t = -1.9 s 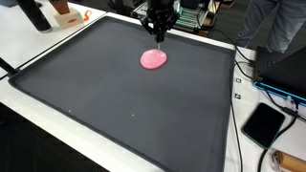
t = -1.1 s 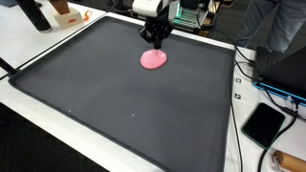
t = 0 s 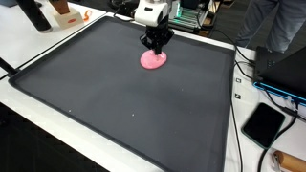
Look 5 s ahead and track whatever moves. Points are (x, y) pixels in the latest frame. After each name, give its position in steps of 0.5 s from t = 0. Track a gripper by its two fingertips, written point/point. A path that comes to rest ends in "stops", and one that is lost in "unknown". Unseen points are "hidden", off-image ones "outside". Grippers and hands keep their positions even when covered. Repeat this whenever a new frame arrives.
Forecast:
thin wooden stick: (158, 55) (158, 55) (157, 54) (156, 48) (155, 37) (155, 33) (155, 30) (149, 29) (145, 33) (144, 37) (143, 41)
gripper: (155, 54)/(158, 53) (155, 54)/(158, 53) (155, 53)/(158, 53) (154, 46)/(157, 46) (153, 32)/(156, 32) (153, 25)/(156, 24) (153, 24)/(156, 24) (145, 23)/(148, 22) (139, 28)/(142, 27) (138, 33)/(141, 32) (138, 38)/(140, 36)

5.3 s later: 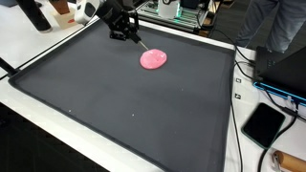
thin wooden stick: (142, 44) (140, 51) (140, 55) (144, 58) (149, 61) (150, 60) (158, 60) (161, 58) (164, 57) (167, 55) (169, 51)
gripper: (137, 42)/(139, 40) (134, 48)/(136, 47) (133, 52)/(135, 51) (138, 55)/(141, 53) (145, 58)/(147, 56) (144, 58)/(147, 56) (155, 57)/(158, 56) (162, 57)/(165, 56) (167, 55)/(169, 55) (168, 51)/(170, 52) (170, 47)/(173, 48)

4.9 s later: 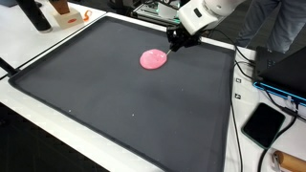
thin wooden stick: (169, 52) (168, 47) (166, 39) (164, 29) (160, 21) (160, 21) (159, 27) (155, 35) (151, 43) (148, 46) (146, 48)
gripper: (170, 48)/(173, 49) (169, 43)/(172, 44) (166, 36)/(169, 37) (163, 22)/(166, 22) (157, 12)/(160, 13) (157, 13)/(160, 13) (154, 22)/(157, 22) (149, 31)/(152, 30) (148, 39)/(151, 39) (144, 43)/(147, 42) (143, 46)/(146, 45)

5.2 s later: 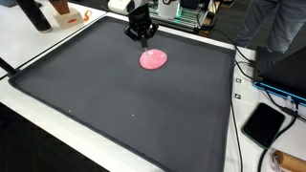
thin wooden stick: (145, 49) (145, 51) (145, 51) (145, 49) (147, 40) (149, 29) (151, 25) (146, 25) (139, 27) (136, 31) (135, 37)
gripper: (143, 47)/(146, 46) (143, 49)/(145, 48) (143, 49)/(145, 48) (143, 47)/(146, 47) (144, 37)/(147, 36) (146, 24)/(149, 23) (149, 19)/(152, 18) (148, 19)/(152, 19) (134, 22)/(137, 21) (131, 27)/(133, 26) (130, 33)/(132, 31)

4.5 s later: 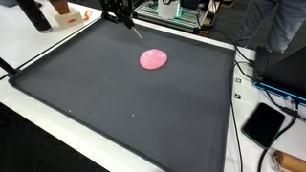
thin wooden stick: (136, 32) (135, 37) (133, 43) (132, 49) (133, 54) (134, 58) (137, 61) (140, 63) (144, 63) (148, 64) (155, 64)
gripper: (131, 28)/(133, 26) (129, 33)/(131, 31) (127, 40)/(129, 38) (125, 45)/(127, 44) (126, 50)/(128, 50) (128, 54)/(131, 53) (132, 58)/(135, 57) (138, 59)/(141, 59) (144, 62)/(147, 62) (145, 62)/(148, 62) (150, 63)/(153, 63)

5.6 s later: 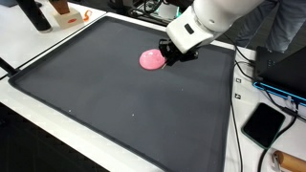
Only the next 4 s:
thin wooden stick: (165, 64) (168, 58) (168, 50) (167, 44) (167, 42) (167, 39) (167, 33) (168, 24) (171, 18)
gripper: (165, 62)/(168, 62) (169, 53)/(172, 55) (170, 46)/(173, 47) (169, 40)/(172, 42) (168, 37)/(171, 39) (168, 35)/(171, 36) (167, 27)/(170, 28) (169, 16)/(172, 18) (172, 7)/(176, 9)

